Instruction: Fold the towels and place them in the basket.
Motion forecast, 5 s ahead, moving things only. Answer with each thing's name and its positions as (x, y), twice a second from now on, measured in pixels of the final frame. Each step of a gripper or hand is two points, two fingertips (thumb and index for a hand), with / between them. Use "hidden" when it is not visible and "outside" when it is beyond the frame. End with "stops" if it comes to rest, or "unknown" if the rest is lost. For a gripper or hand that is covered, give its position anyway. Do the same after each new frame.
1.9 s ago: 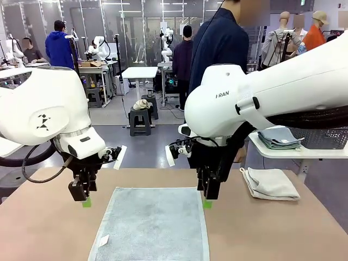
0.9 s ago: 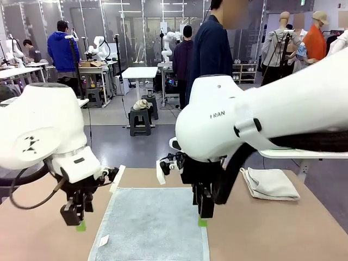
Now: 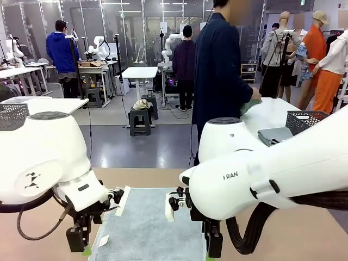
green towel: (248, 107) (251, 110) (250, 114) (251, 114) (290, 86) (276, 114) (267, 115) (260, 116) stops
hand on the right: (260, 97)/(260, 102) (264, 104)/(270, 108) (257, 111)/(256, 116) (266, 105)/(269, 108) (287, 77)/(289, 81) (270, 110)/(269, 116) (259, 113)/(256, 120) (260, 107)/(257, 113) (276, 108)/(274, 114) (281, 112)/(279, 118) (282, 117)/(281, 122)
hand on the left: outside (250, 83)/(252, 86) (243, 88)/(245, 91) (248, 89)/(251, 91) (265, 68)/(269, 71) outside outside outside outside outside outside
robot's left gripper: (87, 255)/(99, 226) outside/(102, 238) outside/(103, 241) outside/(106, 240) outside/(104, 241) outside/(104, 243) outside/(106, 245) outside/(106, 247) outside/(105, 251) (103, 256)/(104, 254) (104, 256)/(104, 254)
robot's right gripper: (205, 234)/outside (204, 243)/outside (204, 246)/outside (204, 249)/outside (203, 248)/outside (204, 248)/outside (203, 249)/outside (203, 251)/outside (204, 254)/outside (204, 259)/outside (204, 260)/(204, 260)

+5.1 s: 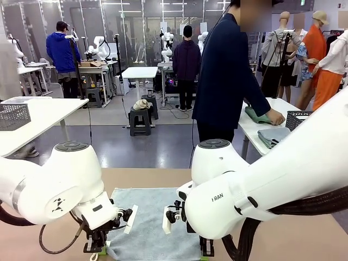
light blue towel: (153, 226) (154, 223) (154, 214) (154, 211) (153, 210) (153, 208) (152, 206) (152, 205) stops
green towel: (261, 115) (260, 115) (258, 107) (260, 112) (261, 114) hidden hidden hidden hidden hidden hidden
hand on the right: (283, 118)/(282, 123) (277, 119)/(279, 122) (255, 113)/(254, 118) (251, 113)/(250, 118) (247, 113)/(248, 117) outside outside outside outside outside outside
hand on the left: outside outside (253, 93)/(259, 92) (260, 106)/(267, 107) (260, 112)/(267, 114) outside outside outside outside outside outside
robot's left gripper: (104, 256)/(104, 254) (105, 249)/(105, 248) (104, 225)/(104, 224) (101, 219)/(101, 218) (101, 219)/(101, 218) (106, 215)/(107, 214) (112, 199)/(113, 198) (112, 194)/(113, 193) (114, 195)/(115, 194) (115, 192)/(118, 184) (113, 186)/(116, 175)
robot's right gripper: (204, 260)/(204, 260) (201, 252)/(201, 252) (205, 233)/(205, 233) (202, 223)/(202, 224) (203, 221)/(203, 222) (199, 204)/(199, 204) (194, 196)/(194, 196) (196, 189)/(196, 190) (195, 190)/(195, 190) (193, 180)/(194, 190) (192, 165)/(193, 180)

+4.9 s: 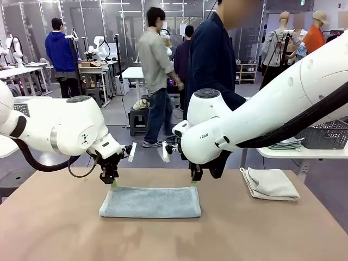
dark gray plastic basket: (317, 130) (317, 130) (317, 130) (317, 130) (317, 130) (317, 130) (310, 126) (300, 120) (291, 114) hidden hidden
hand on the right: outside outside (293, 134)/(297, 139) (293, 135)/(298, 141) (253, 136)/(252, 144) (224, 140)/(220, 147) (231, 141)/(228, 148) (254, 139)/(252, 147) (273, 138)/(271, 146) outside outside
robot's left gripper: (114, 187)/(117, 178) (102, 177)/(107, 162) (76, 160)/(83, 145) (52, 157)/(59, 143) (35, 164)/(46, 151) (32, 164)/(42, 152) stops
robot's right gripper: (191, 168)/(193, 181) (198, 160)/(196, 176) (205, 154)/(197, 171) (205, 155)/(197, 172) (205, 154)/(197, 171) (204, 155)/(196, 171) (211, 160)/(194, 171) (214, 170)/(189, 169) (202, 169)/(180, 162) (202, 169)/(179, 163) (204, 188)/(182, 183)

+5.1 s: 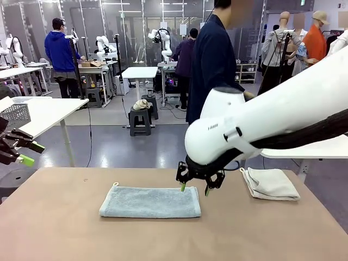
green towel: hidden (279, 88) (271, 94) hidden hidden hidden hidden hidden hidden hidden hidden
stack of folded gray-green towels: hidden (281, 90) (272, 96) hidden hidden hidden hidden hidden hidden hidden hidden
hand on the right: outside (278, 87)/(281, 95) (277, 85)/(278, 93) outside outside (267, 100)/(270, 105) outside outside outside outside outside
hand on the left: (251, 98)/(256, 98) (250, 102)/(257, 103) (248, 102)/(254, 101) outside outside (244, 101)/(248, 101) (247, 100)/(253, 100) (250, 99)/(258, 98) stops
robot's right gripper: (205, 193)/(183, 188) (209, 204)/(188, 200) (211, 201)/(191, 197) (205, 201)/(186, 198) (202, 203)/(183, 200) (202, 203)/(183, 200) (201, 203)/(186, 201) (201, 204)/(188, 202) (198, 203)/(191, 202) (195, 202)/(194, 202) (196, 202)/(195, 202)

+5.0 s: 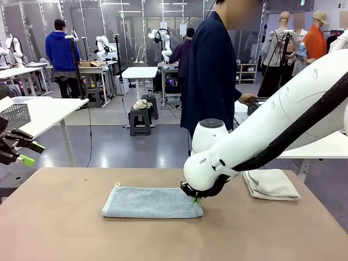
light blue towel: (153, 203) (168, 202) (178, 202) (175, 202) (169, 202) (164, 202) (161, 201) stops
green towel: hidden (265, 109) (265, 109) hidden hidden hidden hidden hidden hidden (272, 117) (272, 117)
robot's right gripper: (196, 202)/(195, 202) (210, 195)/(209, 195) (220, 193)/(219, 193) (220, 184)/(219, 184) (200, 173)/(199, 173) (170, 180)/(168, 180) (148, 184)/(147, 184) (149, 188)/(142, 188) (147, 187)/(132, 186) (163, 170)/(147, 165) (187, 173)/(171, 167)

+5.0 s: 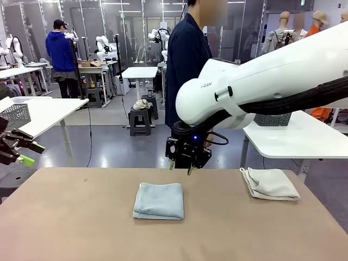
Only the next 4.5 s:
robot's right gripper: (187, 173)/(171, 167) (188, 174)/(171, 169) (188, 174)/(171, 168) (188, 174)/(171, 168) (187, 183)/(171, 178) (191, 201)/(175, 196) (190, 203)/(175, 199) (189, 202)/(174, 198) (186, 203)/(172, 199) (180, 203)/(177, 202)

